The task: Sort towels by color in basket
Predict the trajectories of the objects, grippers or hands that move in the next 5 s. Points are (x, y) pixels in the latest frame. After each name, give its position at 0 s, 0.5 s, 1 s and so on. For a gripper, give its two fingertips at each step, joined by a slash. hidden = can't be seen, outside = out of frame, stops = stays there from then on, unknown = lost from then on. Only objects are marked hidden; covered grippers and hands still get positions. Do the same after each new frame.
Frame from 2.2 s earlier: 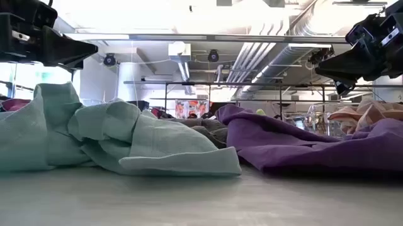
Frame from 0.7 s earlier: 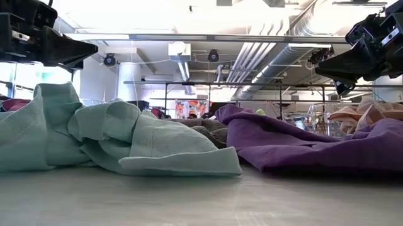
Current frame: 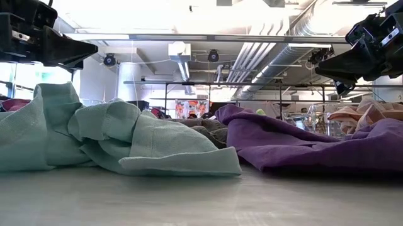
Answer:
peach towel: (370, 122) (370, 122) (370, 122) (370, 122) (371, 123) (374, 125) (374, 127) (329, 106) (265, 69) (255, 70) (244, 70)
lime green towel: (269, 125) (269, 125) (269, 125) (269, 125) (269, 125) (269, 125) (269, 125) (278, 125) (295, 125) (291, 125) (287, 124)
robot's left gripper: (98, 50)/(97, 49) (98, 48)/(97, 47) (102, 33)/(101, 32) (109, 50)/(109, 50) (117, 45)/(117, 45) (124, 38)/(124, 38) (147, 37)/(147, 37) (188, 15)/(188, 15) outside (235, 1)/(232, 32) (223, 18)/(220, 46)
robot's right gripper: (319, 68)/(316, 72) (310, 63)/(309, 67) (316, 41)/(314, 44) (318, 51)/(314, 57) (354, 84)/(354, 92) (388, 136)/(387, 130) (385, 163)/(385, 162) (311, 91)/(311, 91) (245, 41)/(245, 41) (226, 44)/(226, 45) (230, 34)/(230, 35)

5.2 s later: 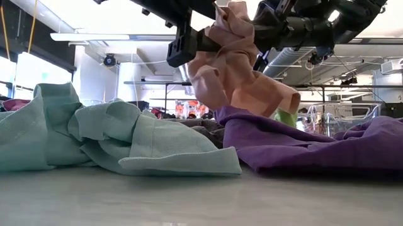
peach towel: (239, 70) (238, 72) (236, 71) (218, 42) (173, 21) (125, 49) (102, 94) (107, 111) (109, 115) (109, 115) hidden
lime green towel: (285, 124) (285, 119) (283, 115) (276, 112) (295, 130) (298, 134) stops
robot's left gripper: (224, 21)/(222, 49) (225, 34)/(224, 50) (226, 36)/(226, 37) outside outside (117, 20)/(117, 20) (99, 85)/(99, 85) (86, 117)/(86, 117) (83, 121)/(87, 125) (82, 91)/(89, 96) (129, 76)/(134, 73)
robot's right gripper: (233, 31)/(233, 32) (234, 33)/(234, 34) (236, 28)/(232, 38) (250, 2)/(244, 19) (257, 33)/(253, 44) (251, 46)/(248, 56) stops

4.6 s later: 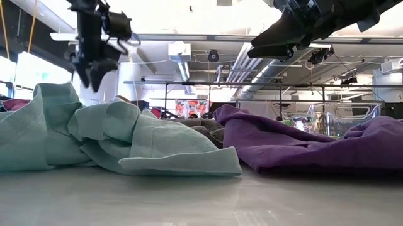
robot's left gripper: (89, 85)/(97, 89) (128, 84)/(133, 82) (99, 119)/(103, 120) (96, 123)/(102, 124) (101, 103)/(110, 103) (140, 67)/(147, 64) (179, 84)/(187, 81) (180, 124)/(191, 124) (178, 142)/(186, 143) (181, 140)/(181, 140) (174, 92)/(174, 92)
robot's right gripper: (253, 45)/(249, 55) (253, 45)/(249, 55) (253, 45)/(249, 55) (253, 47)/(249, 57) (254, 49)/(250, 58) (254, 48)/(250, 58) (254, 48)/(250, 58) (254, 48)/(250, 58) (254, 50)/(251, 59) (255, 52)/(252, 62) (256, 53)/(252, 63)

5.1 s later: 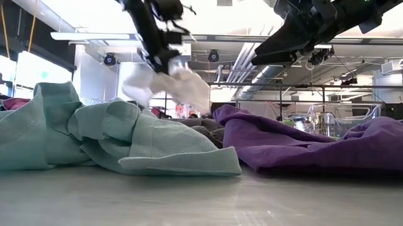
white towel: (169, 89) (101, 72) (94, 113) hidden hidden hidden hidden hidden (87, 110) (92, 108) (96, 105)
robot's left gripper: (165, 80)/(165, 80) (89, 58)/(89, 58) (93, 106)/(93, 106) (111, 127)/(113, 130) (95, 131)/(100, 137) (97, 118)/(104, 123) (87, 87)/(99, 89) (61, 109)/(70, 112) (72, 103)/(73, 103) (93, 85)/(93, 85) (110, 110)/(110, 110)

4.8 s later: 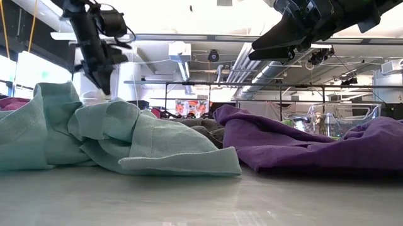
robot's left gripper: (107, 95)/(107, 95) (110, 125)/(110, 125) (112, 123)/(117, 122) (119, 89)/(125, 88) (111, 107)/(115, 108) (112, 135)/(117, 137) (101, 118)/(108, 122) (94, 115)/(100, 121) (92, 104)/(101, 107) (111, 80)/(121, 80) (135, 72)/(144, 71)
robot's right gripper: (253, 47)/(250, 57) (253, 47)/(250, 57) (253, 47)/(250, 57) (253, 47)/(250, 57) (253, 47)/(250, 57) (253, 48)/(250, 58) (253, 48)/(250, 58) (253, 48)/(250, 58) (253, 47)/(250, 58) (253, 48)/(250, 58) (224, 59)/(224, 66)

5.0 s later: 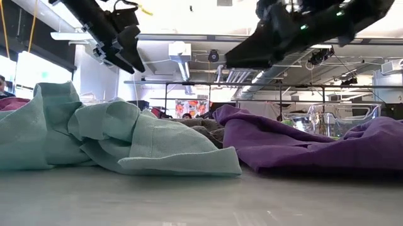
dark gray towel: (198, 134) (198, 134) (197, 135) (195, 125) (230, 83) (274, 71) (307, 88) (334, 104) (336, 111) (337, 114) (337, 116)
robot's left gripper: (135, 72)/(144, 71) (122, 83)/(133, 80) (121, 79)/(133, 74) (120, 79)/(132, 74) (120, 79)/(132, 74) (120, 79)/(132, 74) (120, 81)/(132, 77) (121, 84)/(133, 81) stops
robot's right gripper: (224, 59)/(224, 66) (184, 107)/(189, 107) (166, 150)/(171, 146) (176, 138)/(177, 138) (215, 48)/(215, 48) (296, 42)/(297, 42) (307, 76)/(308, 75) (302, 102)/(303, 101) (308, 109)/(311, 107) (308, 90)/(317, 87) (313, 99)/(313, 99)

